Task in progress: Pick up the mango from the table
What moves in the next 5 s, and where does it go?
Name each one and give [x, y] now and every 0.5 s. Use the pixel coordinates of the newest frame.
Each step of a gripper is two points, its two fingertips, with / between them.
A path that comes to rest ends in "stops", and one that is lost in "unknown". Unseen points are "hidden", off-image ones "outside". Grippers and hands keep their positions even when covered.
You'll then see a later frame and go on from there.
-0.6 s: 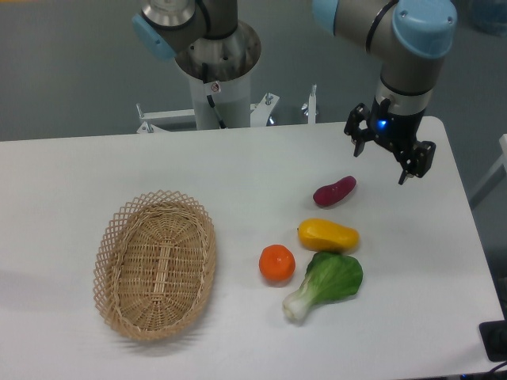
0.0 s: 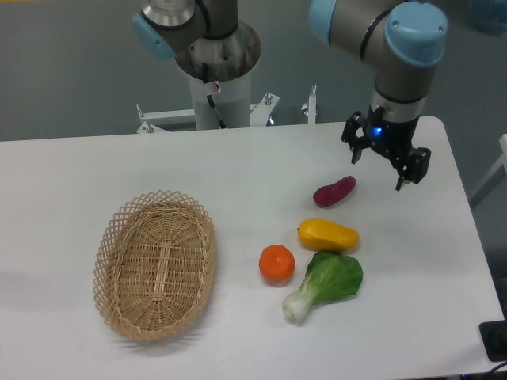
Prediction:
yellow mango: [328, 235] [328, 235] [328, 235] [328, 235] [328, 235] [331, 234] [336, 232] [345, 230] [352, 234] [343, 245] [334, 245]
gripper: [399, 185]/[358, 161] [373, 208]/[337, 182] [345, 225]/[318, 194] [339, 236]/[316, 204] [330, 246]/[310, 214] [325, 246]/[307, 214] [324, 241]/[315, 225] [336, 240]/[325, 224] [348, 243]/[330, 230] [347, 255]/[323, 245] [335, 252]/[310, 243]

